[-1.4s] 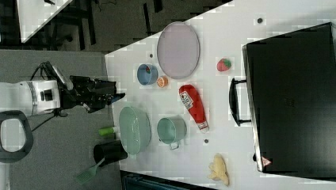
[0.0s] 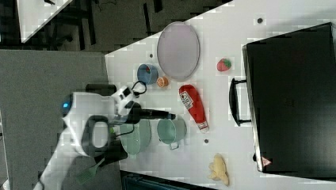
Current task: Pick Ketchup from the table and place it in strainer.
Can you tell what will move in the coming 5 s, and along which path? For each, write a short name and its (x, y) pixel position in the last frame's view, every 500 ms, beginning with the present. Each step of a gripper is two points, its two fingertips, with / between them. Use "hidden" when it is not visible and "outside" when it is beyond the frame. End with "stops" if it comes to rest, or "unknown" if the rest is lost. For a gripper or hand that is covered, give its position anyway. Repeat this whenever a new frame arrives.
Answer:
red ketchup bottle: (194, 107) (194, 107) (194, 107) (193, 105) (190, 103) (175, 101) (158, 107) (141, 114) (124, 122) (131, 126) (139, 129)
robot gripper: (175, 117)/(171, 115) (181, 104)/(177, 103) (195, 106)/(190, 104) (204, 110)/(200, 108) (201, 109)/(198, 108) (179, 108)/(175, 106) (160, 115)/(156, 114) (141, 124)/(138, 122) (123, 132)/(120, 131) (129, 133)/(125, 132) (133, 131)/(128, 130)

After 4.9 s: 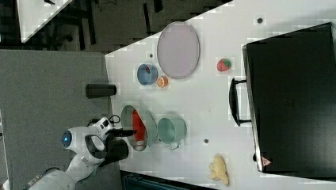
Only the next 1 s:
robot gripper: (136, 132)/(132, 131) (123, 128)/(115, 125) (115, 126)/(105, 121)

